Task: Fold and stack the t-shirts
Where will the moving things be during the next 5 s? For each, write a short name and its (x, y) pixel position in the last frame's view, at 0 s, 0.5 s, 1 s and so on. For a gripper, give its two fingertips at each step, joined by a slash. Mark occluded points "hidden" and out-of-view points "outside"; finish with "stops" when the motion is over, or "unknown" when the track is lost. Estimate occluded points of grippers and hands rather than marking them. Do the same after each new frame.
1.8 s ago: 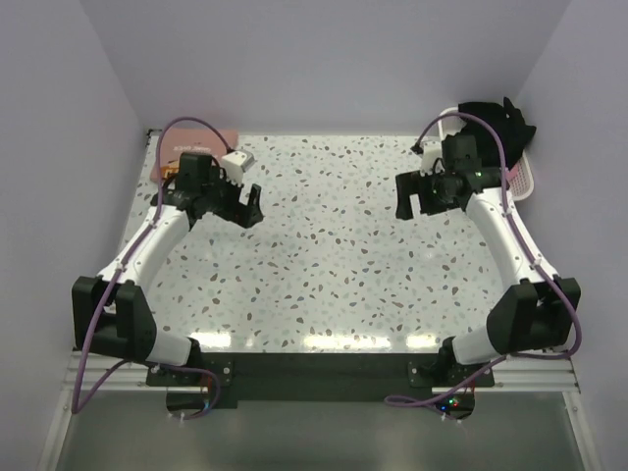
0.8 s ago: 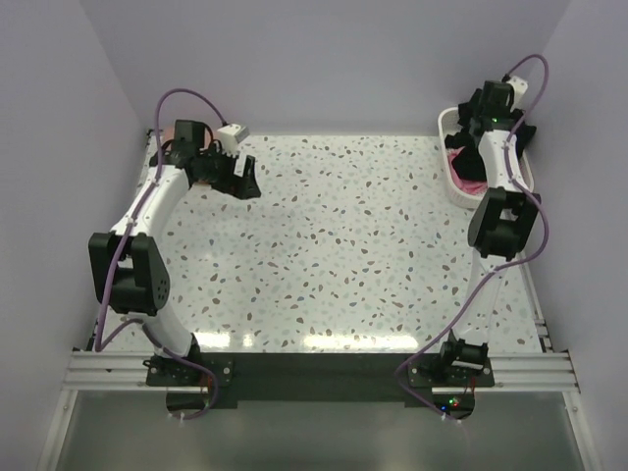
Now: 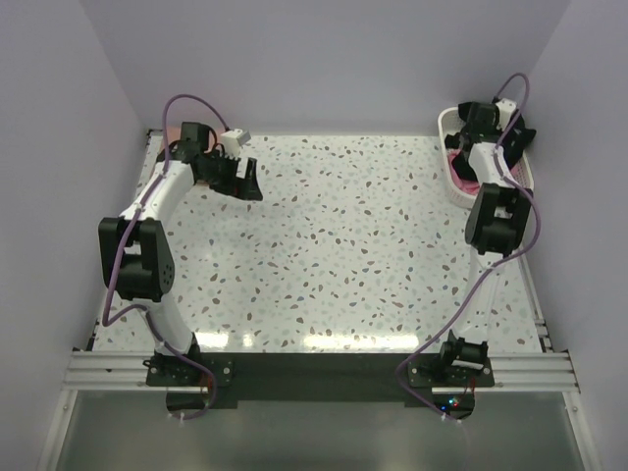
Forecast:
black t-shirt: (493, 135) (489, 136) (490, 131) (471, 126) (407, 111) (338, 217) (327, 245) (327, 246) (311, 251) (298, 253) (301, 251)
robot's left gripper: (239, 191)/(262, 197) (239, 192)/(262, 198) (238, 195)/(261, 201) (233, 187)/(256, 194) (230, 180)/(253, 189) (215, 177)/(240, 188) (232, 227)/(249, 240) (229, 249)/(242, 260) (242, 214)/(242, 214) (247, 155)/(267, 168) (238, 224)/(255, 232)
robot's right gripper: (475, 145)/(503, 157) (484, 158)/(486, 159) (489, 135)/(490, 135) (490, 103)/(491, 104) (415, 54)/(416, 54) (443, 141)/(478, 145) (391, 204)/(411, 194) (385, 219)/(396, 208) (385, 263)/(388, 257) (333, 241)/(337, 224) (330, 220)/(340, 206)

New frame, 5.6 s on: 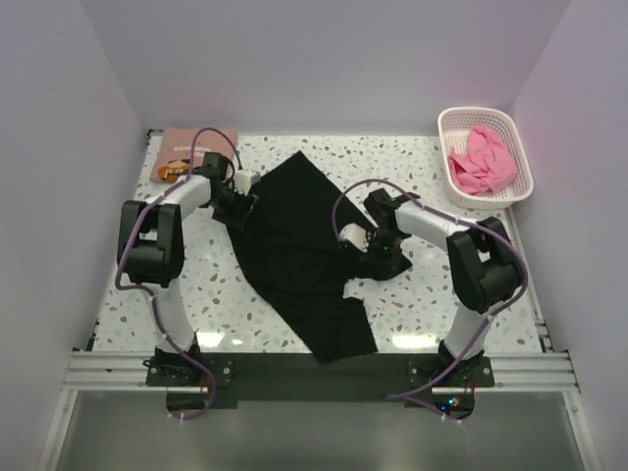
black t-shirt: (306, 251) (298, 245) (298, 245) (304, 234) (310, 221) (310, 221) (310, 221) (310, 219) (307, 208) (302, 189) (285, 167)
robot's left gripper: (234, 226)/(250, 232) (236, 209)/(253, 220) (247, 265)/(256, 280) (249, 224)/(254, 230) (233, 197)/(243, 211) (234, 244)/(242, 260) (234, 262)/(239, 283) (244, 292)/(245, 317) (238, 280)/(238, 280) (217, 192)/(217, 192) (154, 116)/(154, 116)
robot's right gripper: (383, 277)/(384, 272) (362, 263)/(364, 251) (368, 271)/(370, 260) (378, 273)/(380, 265) (368, 260)/(372, 247) (379, 292)/(381, 282) (384, 284)/(385, 282) (381, 276)/(381, 276) (386, 250)/(386, 250) (391, 195)/(391, 195) (418, 106)/(418, 105)

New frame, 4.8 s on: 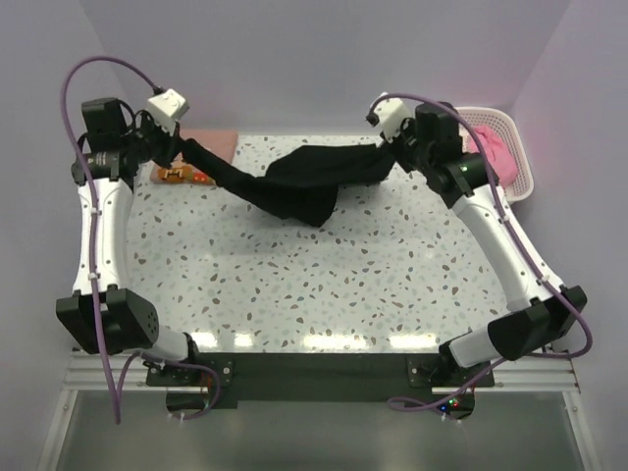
black t-shirt: (299, 179) (288, 171) (294, 178) (281, 139) (295, 134) (292, 196) (296, 252) (316, 260) stops
robot's left gripper: (186, 143)/(186, 143) (127, 94)/(127, 94) (119, 72)/(119, 72) (108, 45)/(108, 45) (77, 53)/(77, 53) (59, 32)/(59, 32) (212, 154)/(212, 154) (224, 159)/(224, 159) (232, 161)/(232, 161) (234, 169)/(234, 169) (235, 171)/(235, 171)
robot's right gripper: (399, 145)/(399, 145) (456, 65)/(456, 65) (455, 64)/(455, 63) (429, 46)/(429, 46) (525, 49)/(525, 49) (535, 33)/(535, 33) (413, 138)/(413, 138) (404, 169)/(404, 169) (403, 158)/(403, 158) stops

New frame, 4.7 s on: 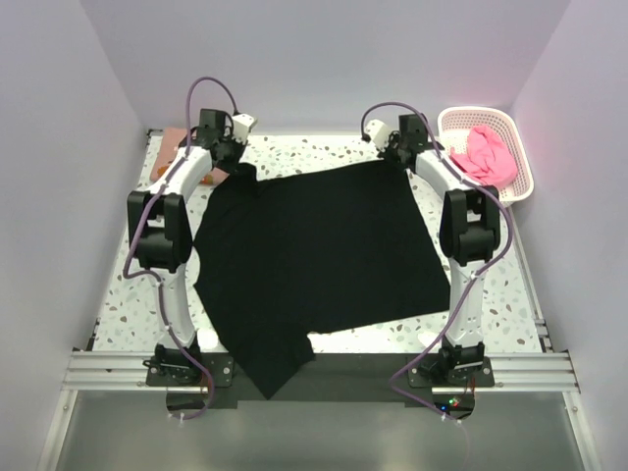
black t-shirt: (316, 259) (317, 263) (321, 274) (321, 273) (322, 275) (322, 275) (322, 275) (319, 269) stops
robot's left gripper: (237, 167)/(237, 167) (245, 187)/(245, 187) (249, 254)/(249, 254) (241, 235)/(241, 235) (241, 244)/(241, 244) (245, 255)/(245, 255) (243, 253)/(243, 253) (241, 237)/(245, 238) (247, 211)/(253, 228) (266, 236)/(264, 254) (265, 240)/(261, 256)
robot's right gripper: (397, 158)/(397, 158) (406, 166)/(406, 166) (419, 189)/(419, 189) (422, 178)/(422, 178) (426, 201)/(426, 201) stops

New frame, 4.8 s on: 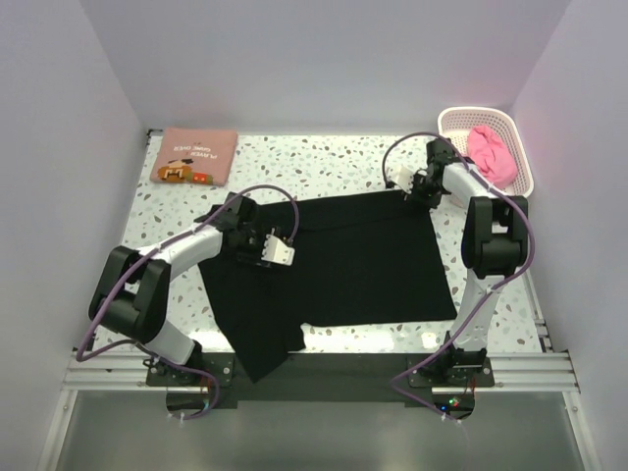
robot's left gripper: (267, 239)/(263, 256) (263, 241)/(262, 241) (261, 231)/(261, 231) (258, 253)/(258, 253) (257, 242)/(257, 242) (255, 244)/(255, 244) (250, 245)/(250, 245) (256, 244)/(256, 244) (234, 229)/(239, 234) (226, 247)/(235, 253) (221, 242)/(231, 249)
robot's right gripper: (422, 205)/(422, 205) (422, 203)/(422, 203) (423, 204)/(423, 204) (424, 211)/(424, 211) (425, 206)/(425, 206) (426, 210)/(426, 210) (427, 216)/(427, 216) (416, 213)/(419, 200) (325, 231)/(325, 221) (281, 264)/(282, 250) (272, 261)/(274, 247)

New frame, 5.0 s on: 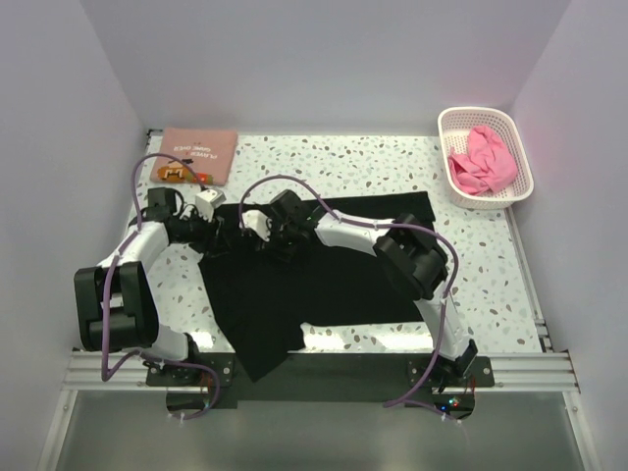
robot's left gripper: (221, 242)/(231, 249) (226, 244)/(236, 250) (235, 248)/(248, 257) (235, 243)/(247, 248) (239, 234)/(239, 234) (232, 238)/(232, 238) (232, 250)/(232, 250) (236, 255)/(236, 255) (238, 266)/(238, 266) (237, 274)/(241, 280) (203, 215)/(213, 216)
robot's right gripper: (272, 260)/(274, 247) (270, 246)/(270, 246) (277, 236)/(277, 236) (272, 222)/(272, 222) (274, 222)/(275, 222) (280, 233)/(280, 233) (281, 235)/(282, 235) (286, 243)/(286, 243) (290, 249)/(291, 249) (295, 260)/(297, 256) (324, 203)/(335, 189)

